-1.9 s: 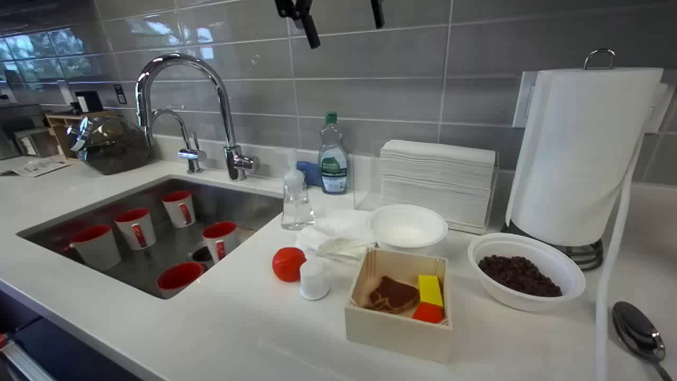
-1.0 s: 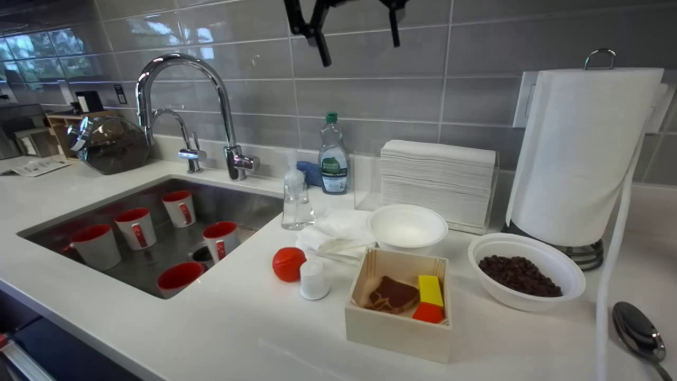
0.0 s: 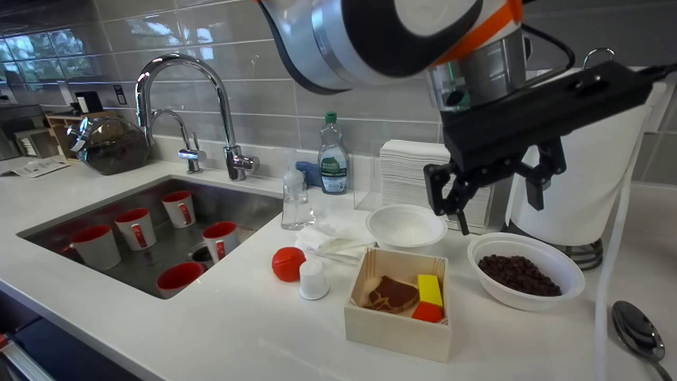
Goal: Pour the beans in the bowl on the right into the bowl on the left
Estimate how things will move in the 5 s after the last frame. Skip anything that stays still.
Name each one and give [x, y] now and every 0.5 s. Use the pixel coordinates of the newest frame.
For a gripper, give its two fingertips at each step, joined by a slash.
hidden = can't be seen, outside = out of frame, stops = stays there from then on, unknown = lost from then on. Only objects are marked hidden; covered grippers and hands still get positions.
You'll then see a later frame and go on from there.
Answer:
white plastic bowl: [526, 272] [526, 272] [526, 272] [525, 271] [522, 270] [518, 268] [533, 268] [556, 267] [580, 267] [548, 259] [508, 246]
brown beans: [518, 275] [518, 275] [518, 275] [518, 275] [515, 273] [513, 271] [527, 271] [549, 270] [571, 270] [540, 262] [501, 249]
gripper: [533, 205]/[467, 228] [546, 246]/[483, 272] [558, 276]/[495, 301] [562, 285]/[500, 307] [557, 287]/[498, 309] [533, 269]/[481, 293] [517, 280]/[492, 293] [507, 282]/[507, 282] [534, 277]/[534, 277] [535, 274]/[535, 274] [471, 255]/[471, 255]

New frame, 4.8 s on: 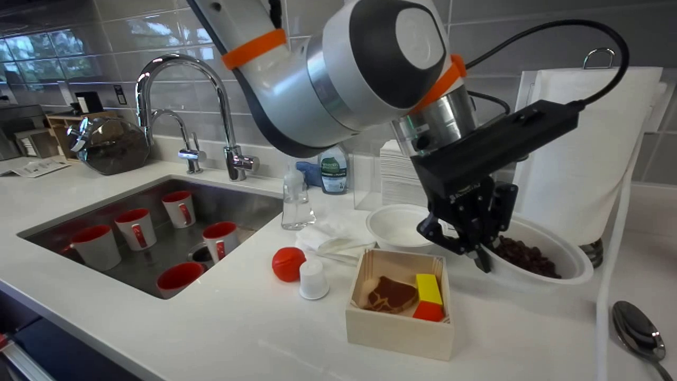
white plastic bowl: [529, 254] [477, 234] [415, 210] [354, 193] [335, 187] [339, 182] [352, 182] [360, 184] [364, 186] [363, 185] [365, 180]
brown beans: [520, 257] [471, 236] [411, 212] [351, 195] [331, 191] [337, 187] [354, 188] [368, 193] [379, 200] [384, 208] [393, 221]
gripper: [488, 266]/[488, 266] [449, 245]/[449, 245] [386, 215]/[386, 215] [312, 195]/[312, 195] [296, 189]/[296, 189] [307, 182]/[307, 182] [326, 181]/[326, 181] [344, 179]/[344, 179] [346, 175]/[346, 175] [348, 170]/[348, 170] [360, 163]/[360, 163]

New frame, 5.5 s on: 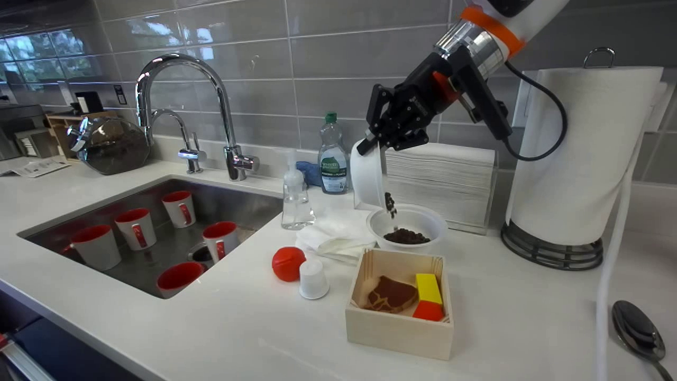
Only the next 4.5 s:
white plastic bowl: [368, 175] [371, 168] [374, 161] [377, 154] [388, 143] [412, 147] [449, 169] [478, 199] [531, 219] [587, 248]
gripper: [363, 157]/[363, 157] [368, 150]/[368, 150] [373, 139]/[373, 139] [378, 129]/[378, 129] [385, 113]/[385, 113] [412, 119]/[412, 119] [435, 155]/[435, 155] [451, 190]/[451, 190] [490, 224]/[490, 224] [539, 260]/[539, 260]

